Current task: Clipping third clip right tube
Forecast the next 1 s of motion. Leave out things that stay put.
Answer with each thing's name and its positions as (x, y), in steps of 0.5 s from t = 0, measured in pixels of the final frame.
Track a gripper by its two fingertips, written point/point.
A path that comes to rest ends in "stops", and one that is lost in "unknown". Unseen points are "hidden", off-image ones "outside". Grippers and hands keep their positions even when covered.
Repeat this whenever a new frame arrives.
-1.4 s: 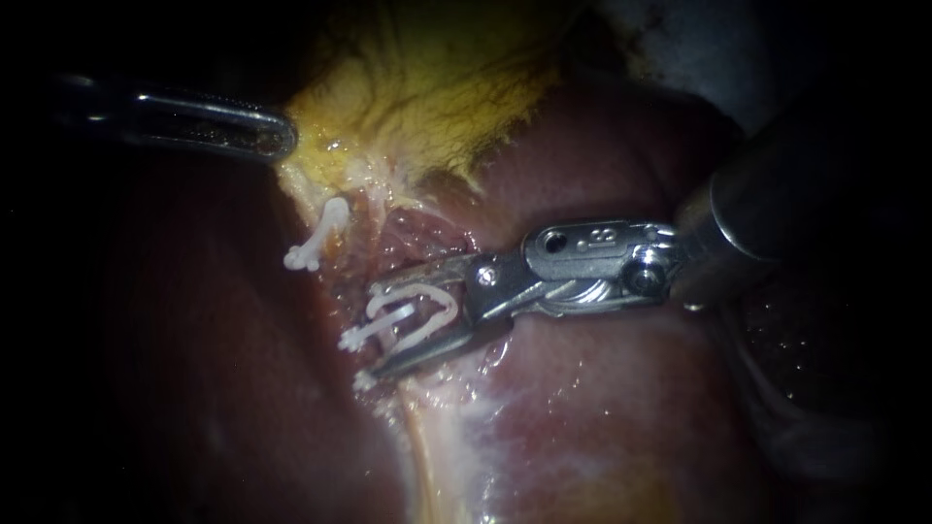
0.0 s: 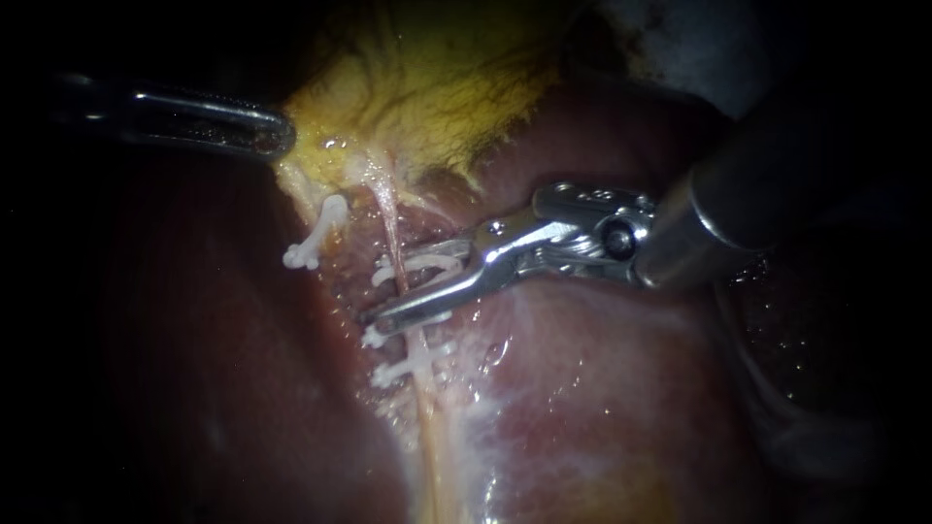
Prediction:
white surgical clip: (415, 287) (387, 265) (373, 243)
right gripper: (374, 262)/(366, 326) (331, 249)/(338, 295) (316, 250)/(322, 272)

